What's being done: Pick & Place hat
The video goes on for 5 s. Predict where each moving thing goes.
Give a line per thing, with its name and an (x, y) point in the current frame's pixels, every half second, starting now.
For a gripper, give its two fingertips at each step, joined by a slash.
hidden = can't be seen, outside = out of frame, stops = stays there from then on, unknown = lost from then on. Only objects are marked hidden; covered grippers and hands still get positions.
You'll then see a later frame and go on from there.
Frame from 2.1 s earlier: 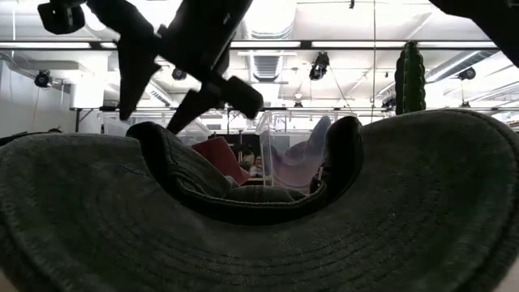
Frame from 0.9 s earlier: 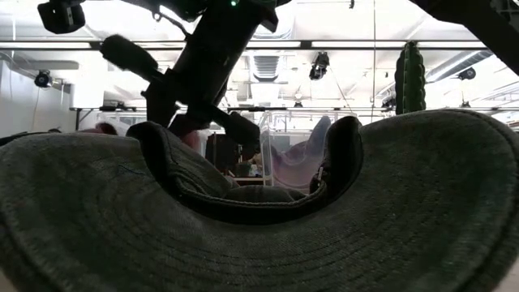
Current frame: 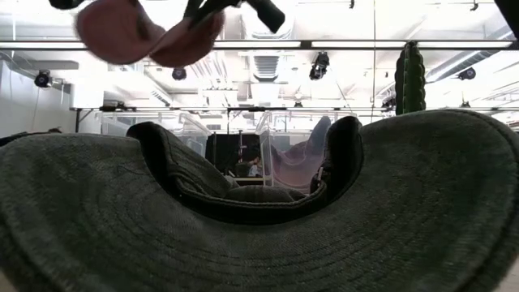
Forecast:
red baseball cap: (151, 29) (175, 0) (170, 0) (167, 0) (146, 0) (157, 2) (188, 6) (200, 25) (184, 67) (170, 105) (167, 124)
robot's left gripper: outside outside outside outside outside (111, 3)/(112, 2) (140, 4)/(140, 3) outside (156, 30)/(156, 30) (140, 76)/(141, 76) (138, 92)/(140, 93)
robot's right gripper: (188, 26)/(189, 27) outside outside outside outside outside outside outside outside stops

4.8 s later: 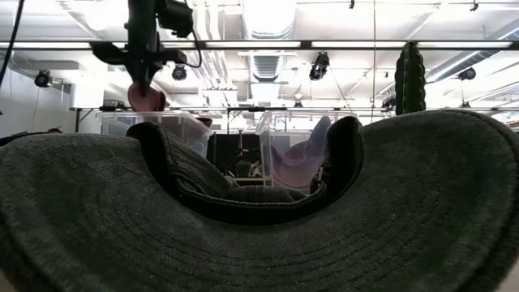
red baseball cap: (168, 118) (166, 135) (158, 161) stops
robot's left gripper: (139, 89)/(140, 89) (133, 93)/(142, 94) (126, 89)/(141, 91) (137, 68)/(153, 65) (160, 71)/(173, 66) (159, 96)/(169, 95) (167, 120)/(174, 121) (175, 122)/(181, 121) (181, 126)/(184, 125) (182, 136)/(185, 137) (187, 140)/(190, 142)

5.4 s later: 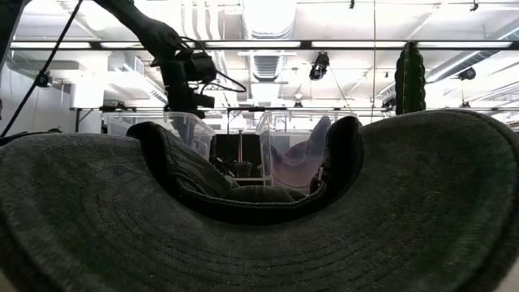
red baseball cap: (162, 161) (172, 158) (178, 155) (179, 148) (180, 122) (182, 80) (197, 56) (214, 42) (225, 35) (215, 28) (201, 19)
robot's left gripper: (188, 140)/(188, 140) (185, 123)/(185, 123) (180, 117)/(180, 117) (178, 115)/(178, 115) (172, 83)/(172, 83) (174, 33)/(174, 33) (187, 6)/(187, 6) outside outside outside outside
robot's right gripper: outside outside outside outside outside outside outside (220, 8)/(236, 19) (203, 2)/(222, 9) (216, 14)/(233, 14) (224, 15)/(224, 15)

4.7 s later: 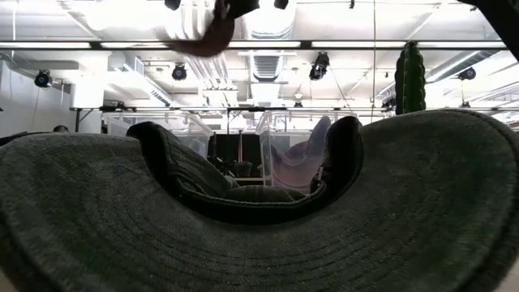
red baseball cap: (207, 24) (201, 14) (216, 4) (242, 29) (277, 68) (289, 90) (296, 107) (304, 124) stops
robot's right gripper: (224, 18)/(227, 19) (231, 9)/(231, 9) outside (278, 13)/(279, 13) (312, 38)/(313, 38) (322, 78)/(322, 78) (321, 105)/(324, 105) (302, 93)/(325, 95) (283, 56)/(307, 64) (289, 21)/(315, 39) outside/(392, 14)

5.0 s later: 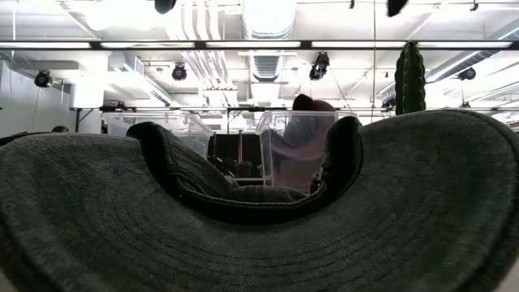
dark gray baseball cap: (259, 208) (259, 208) (259, 208) (259, 208) (213, 101) (234, 16) hidden hidden hidden hidden hidden
robot's right gripper: outside/(392, 14) outside/(427, 17) (378, 97)/(442, 140) (345, 136)/(397, 172) (320, 102)/(322, 103) (276, 14)/(277, 15) outside outside outside outside outside

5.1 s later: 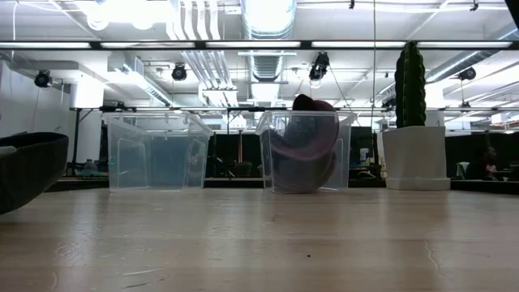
dark gray baseball cap: hidden hidden hidden hidden hidden (171, 87) (164, 117) (158, 147) (154, 165) stops
robot's left gripper: outside outside outside outside (143, 16)/(143, 16) (125, 59)/(126, 59) (134, 87)/(135, 87) (133, 96)/(140, 92) (137, 82)/(148, 73) (148, 16)/(154, 4) outside
robot's right gripper: outside outside outside outside outside outside outside outside outside outside outside/(195, 39)

